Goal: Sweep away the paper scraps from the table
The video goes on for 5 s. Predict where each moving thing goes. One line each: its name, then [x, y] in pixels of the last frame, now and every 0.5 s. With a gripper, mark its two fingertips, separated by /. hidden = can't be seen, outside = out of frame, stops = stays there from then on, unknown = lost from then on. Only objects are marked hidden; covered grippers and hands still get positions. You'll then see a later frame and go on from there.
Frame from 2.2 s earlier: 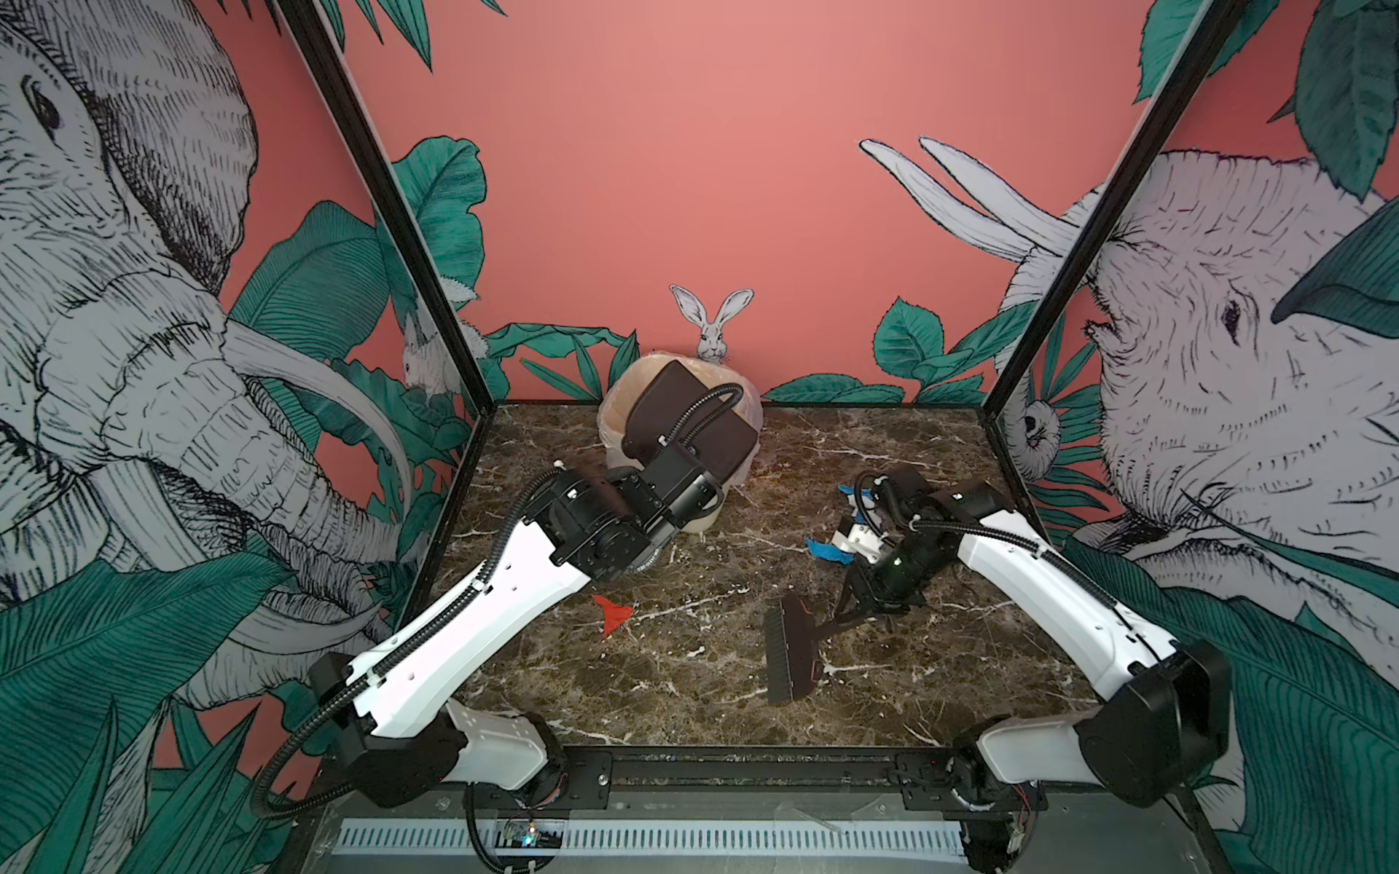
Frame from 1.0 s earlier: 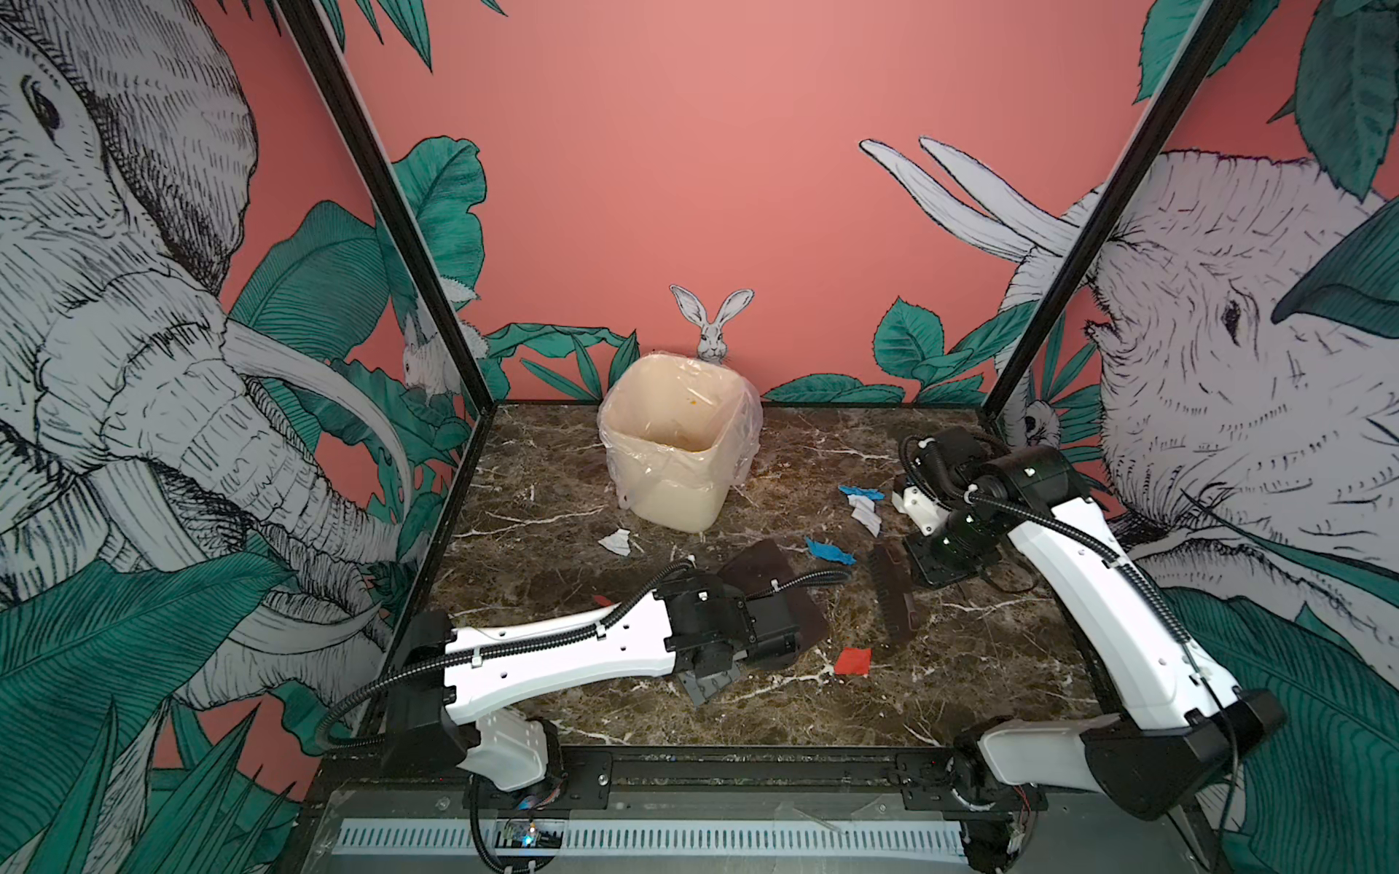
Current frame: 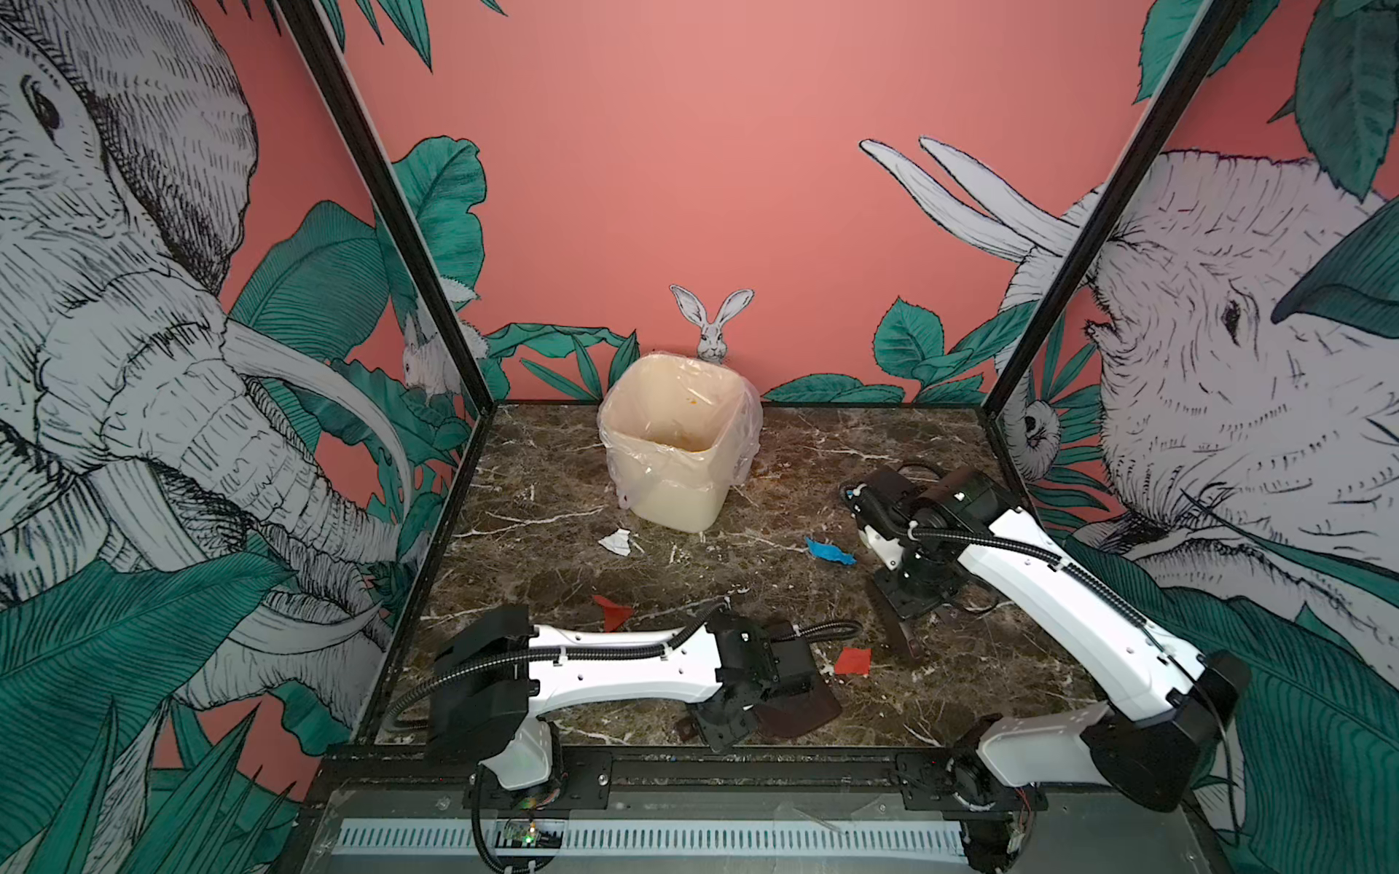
dark brown dustpan: [787, 693] [791, 698] [794, 700] [796, 701] [796, 701] [796, 701] [796, 700] [790, 681] [761, 613] [733, 545] [689, 480]
dark brown hand brush: [892, 614] [888, 625] [886, 634] [877, 640] [826, 627] [846, 638] [839, 635] [841, 611] [849, 608] stops
red paper scrap: [853, 662] [853, 662] [853, 662] [846, 664] [813, 701] [813, 701] [796, 708] [790, 688] [764, 622] [738, 555] [692, 489]
left gripper: [704, 719]/[710, 732] [707, 719]/[714, 732] [711, 719]/[717, 732] [713, 719]/[719, 732] [713, 719]/[719, 732] [713, 719]/[719, 732] [713, 718]/[719, 731] [708, 702]/[715, 715] [683, 653]/[694, 665] [659, 603]/[673, 614] [623, 547]/[638, 556]
right gripper: [898, 599]/[909, 610] [891, 610]/[902, 621] [885, 615]/[896, 626] [874, 618]/[885, 629] [848, 605]/[857, 618] [861, 616]/[870, 629] [856, 614]/[864, 627] [872, 594]/[877, 607] [884, 591]/[887, 604] [896, 589]/[898, 602] [897, 592]/[899, 605]

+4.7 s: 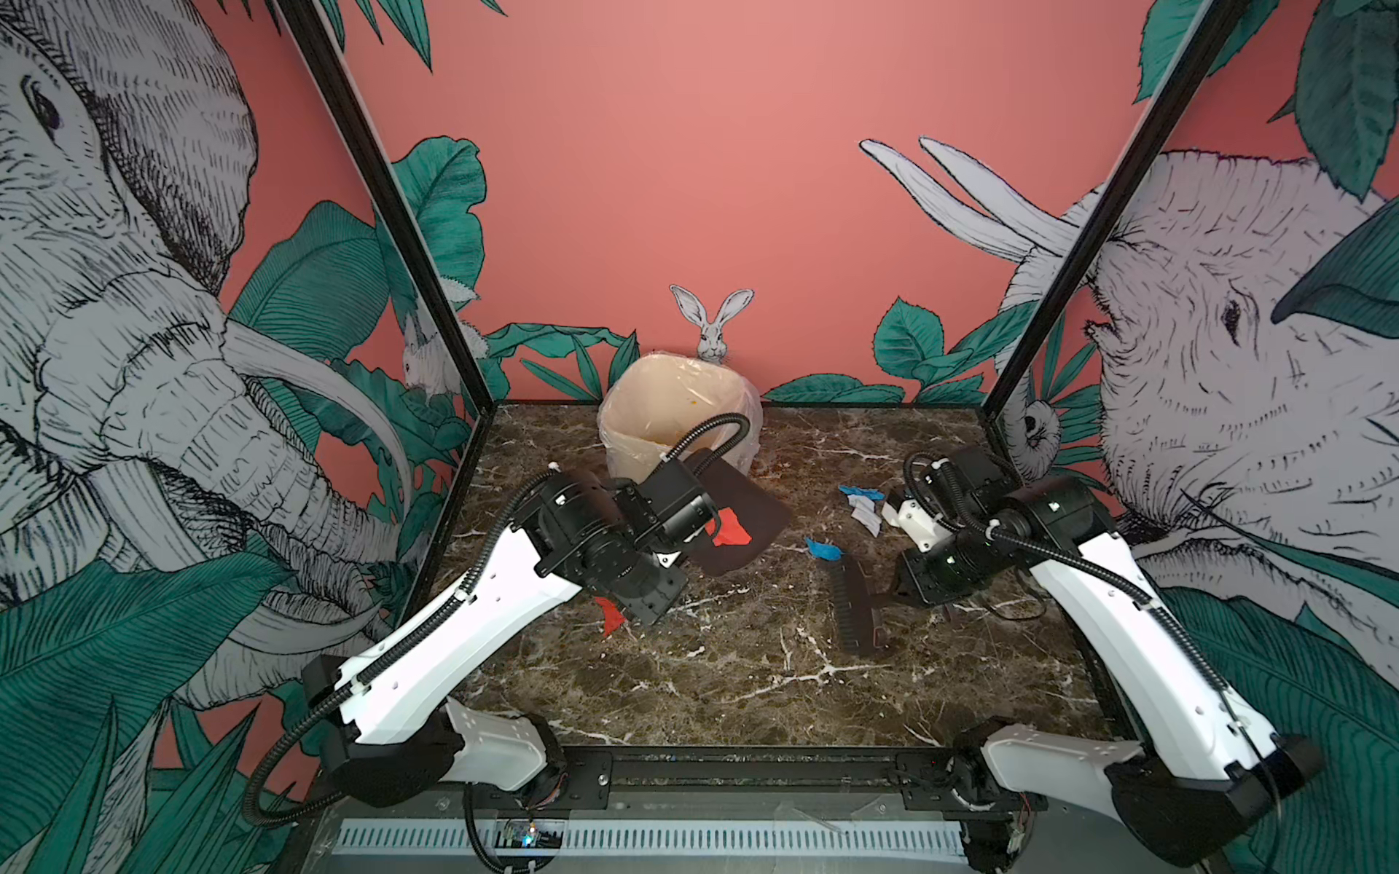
dark brown dustpan: [721, 518] [667, 454] [619, 433] [605, 409] [612, 387] [627, 385] [649, 374] [669, 356] [685, 327] [718, 370] [722, 466]
dark brown hand brush: [859, 603] [853, 607] [850, 610] [848, 610] [846, 610] [846, 610] [846, 611] [846, 612] [846, 612] [884, 563] [889, 543]
red paper scrap: [728, 529] [669, 463] [623, 439] [610, 426] [612, 404] [627, 409] hidden hidden hidden hidden hidden
left gripper: [649, 583]/[665, 594] [605, 522]/[621, 531] [566, 494]/[581, 503] [560, 459]/[575, 468] [568, 437]/[584, 446] [584, 426]/[597, 435] [596, 405]/[603, 416] [605, 386]/[610, 399] [609, 372]/[615, 385] [645, 436]/[657, 447] [657, 552]/[672, 562]
right gripper: [901, 588]/[903, 601] [894, 594]/[896, 607] [892, 597]/[894, 610] [890, 597]/[892, 610] [890, 597]/[892, 610] [890, 597]/[892, 610] [890, 597]/[892, 610] [890, 597]/[892, 610] [890, 597]/[892, 610] [914, 553]/[918, 566] [902, 538]/[910, 550]

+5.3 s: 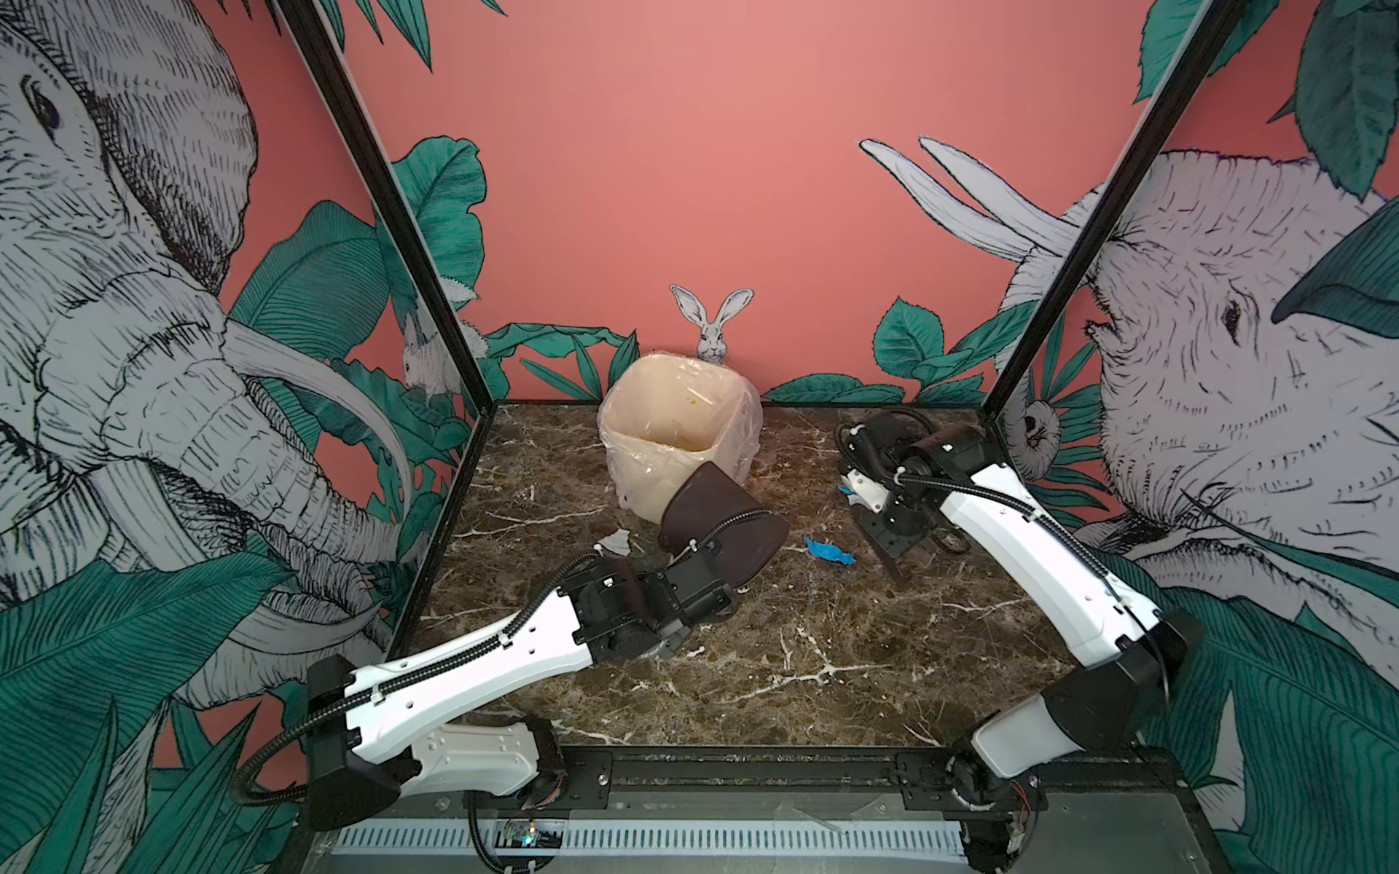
dark brown dustpan: [719, 529] [732, 577] [741, 607] [746, 621] [749, 635] [753, 635] [756, 632] [753, 633] [763, 629] [759, 631] [743, 649]
dark brown hand brush: [885, 538] [863, 535] [839, 540] [815, 547] [804, 539] [797, 539] [794, 543] [786, 553] [778, 568] [807, 538] [822, 538]
blue paper scrap: [831, 553] [831, 553] [831, 553] [809, 565] [800, 569] [798, 570] [798, 570] [793, 576] hidden [809, 594] [809, 618]
left gripper: [660, 627]/[675, 636] [675, 658]/[691, 666] [684, 677]/[699, 686] [687, 690]/[703, 699] [692, 698]/[707, 708] [698, 690]/[713, 700] [701, 681]/[717, 690] [700, 678]/[715, 687] [710, 675]/[724, 686] [702, 677]/[715, 688] [686, 695]/[699, 706]
right gripper: [888, 535]/[898, 546] [857, 540]/[870, 548] [833, 538]/[846, 546] [809, 547]/[822, 556] [798, 539]/[811, 548] [790, 538]/[804, 546] [787, 539]/[801, 548] [781, 548]/[794, 557] [780, 553]/[794, 562] [804, 531]/[818, 540] [820, 531]/[833, 540]

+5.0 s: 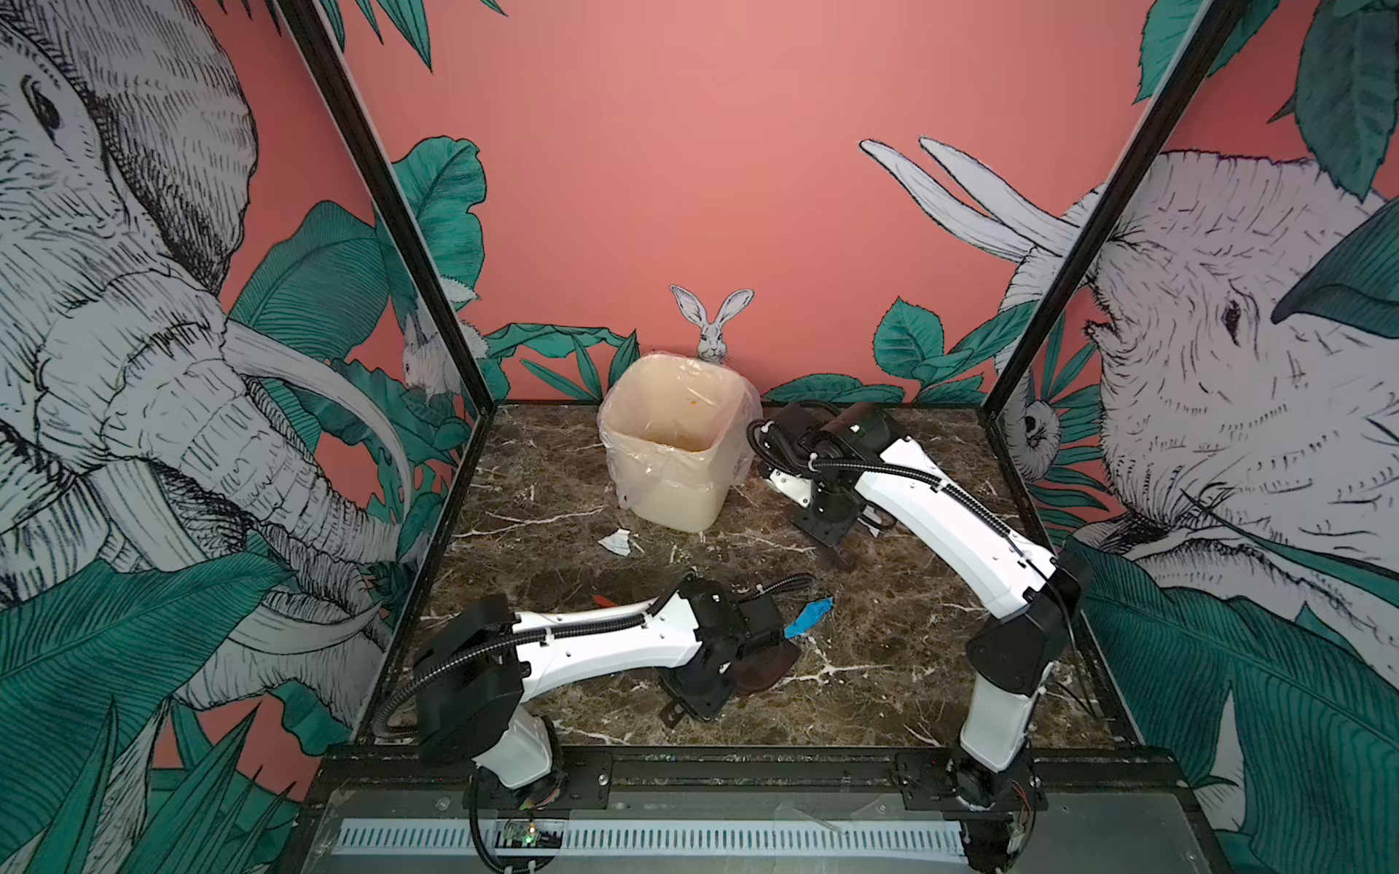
dark brown dustpan: [743, 649] [748, 666] [750, 671] [750, 669] [750, 669] [750, 669] [744, 640] [735, 578] [706, 526] [645, 486] [611, 450]
dark brown hand brush: [822, 538] [837, 566] [835, 579] [831, 588] [815, 592] [800, 596] [822, 577] stops
blue paper scrap: [809, 618] [813, 621] [811, 623] [809, 625] hidden hidden hidden hidden [707, 523] [655, 510] [626, 478]
left gripper: [686, 695]/[699, 706] [686, 706]/[699, 717] [689, 710]/[702, 721] [691, 708]/[704, 719] [691, 708]/[704, 719] [691, 708]/[704, 719] [684, 692]/[698, 702] [673, 662]/[688, 672] [645, 627]/[661, 636] [592, 585]/[609, 592] [563, 536]/[580, 543]
right gripper: [820, 531]/[833, 540] [833, 555]/[846, 564] [833, 566]/[846, 575] [831, 570]/[844, 579] [828, 574]/[839, 585] [825, 578]/[833, 591] [843, 565]/[852, 578] [859, 567]/[866, 580] stops

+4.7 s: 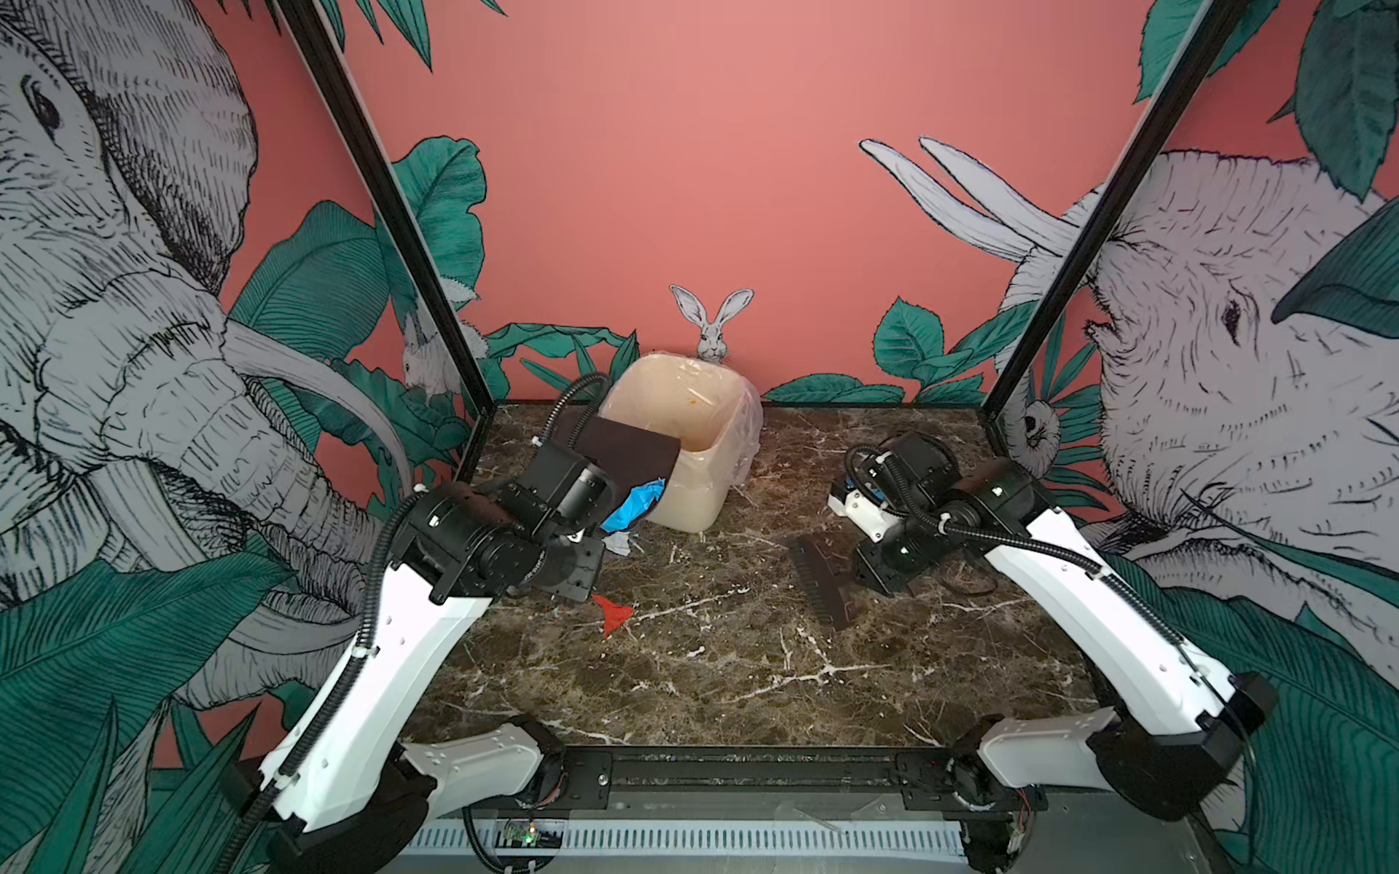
dark brown dustpan: [621, 470] [604, 437] [604, 398] [609, 389] [634, 391] [645, 374] [660, 365] [664, 362] [667, 354] [673, 342] [702, 386]
blue paper scrap: [634, 505] [621, 461] [619, 422] [619, 411] [636, 413] [649, 406] hidden hidden hidden hidden hidden
left gripper: [571, 568]/[588, 575] [558, 515]/[575, 522] [556, 468]/[573, 474] [561, 448]/[576, 454] [584, 439]/[599, 446] [599, 417]/[612, 426] [599, 393]/[605, 406] [598, 378]/[602, 391] [595, 364]/[598, 377] [600, 397]/[610, 409] [630, 468]/[643, 479]

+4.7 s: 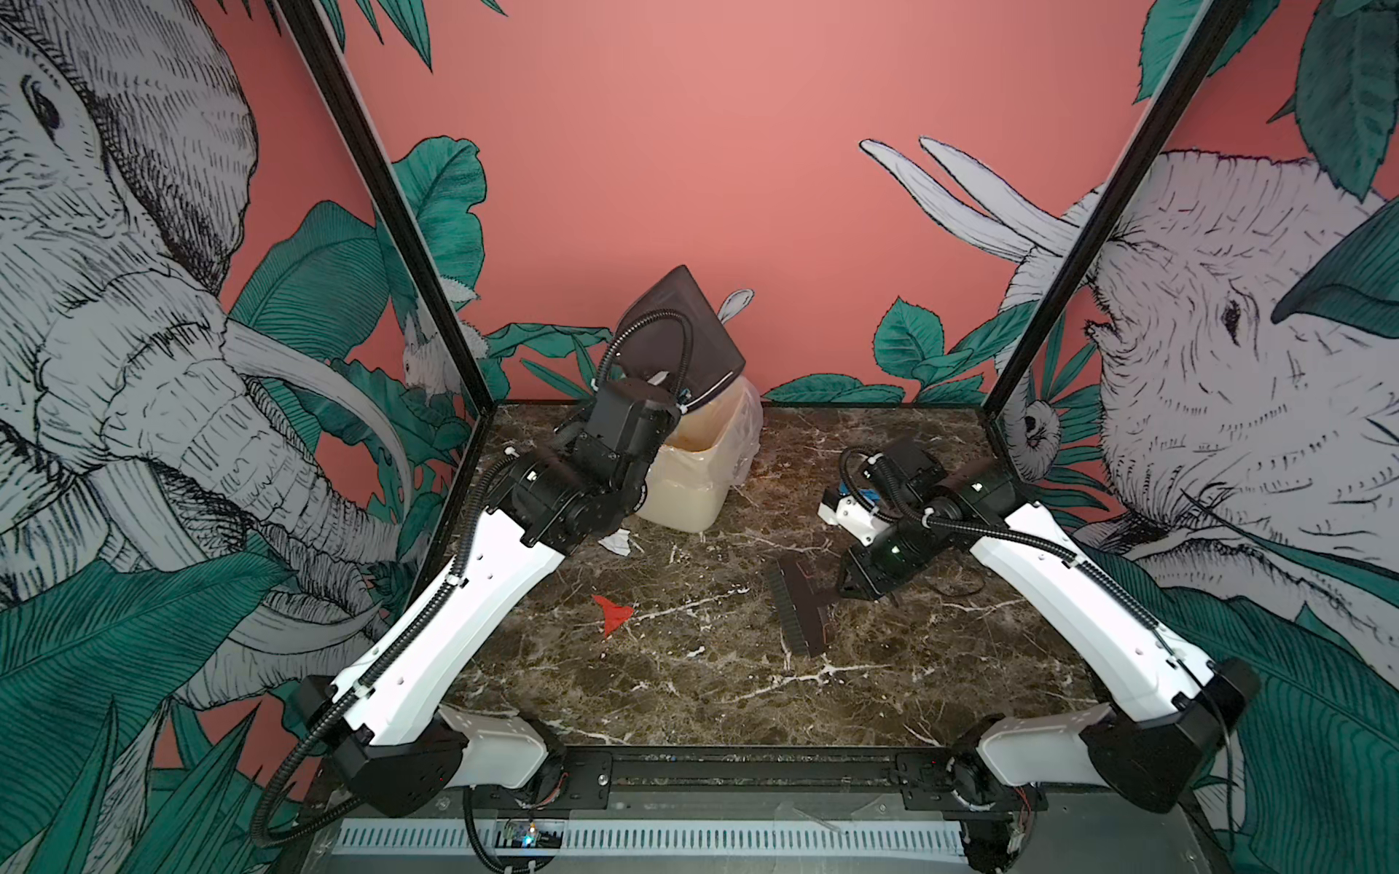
dark brown dustpan: [678, 343] [718, 415] [748, 481] [748, 544] [745, 555] [741, 559] [741, 570] [738, 595] [738, 617] [741, 629] [750, 634]
dark brown hand brush: [804, 603] [858, 551] [896, 509] [883, 513] [874, 516] [861, 527] [855, 513] [829, 516] [808, 529] stops
white paper scrap: hidden hidden [866, 513] [866, 518] hidden hidden [818, 529] [815, 534] [804, 554] [788, 579] [787, 579]
left gripper: [605, 420]/[619, 430] [647, 501]/[660, 512] [680, 575]/[693, 586] [686, 629]/[699, 640] [686, 638]/[702, 649] [684, 640]/[699, 651] [686, 649]/[702, 660] [682, 665]/[698, 676] [682, 680]/[697, 690] [687, 688]/[702, 699] [695, 690]/[710, 701]
right gripper: [842, 583]/[848, 597] [871, 547]/[881, 558] [890, 516]/[903, 524] [877, 516]/[890, 524] [868, 518]/[881, 527] [855, 527]/[868, 535] [848, 516]/[861, 524] [822, 516]/[835, 524] [802, 527]/[815, 536] stops

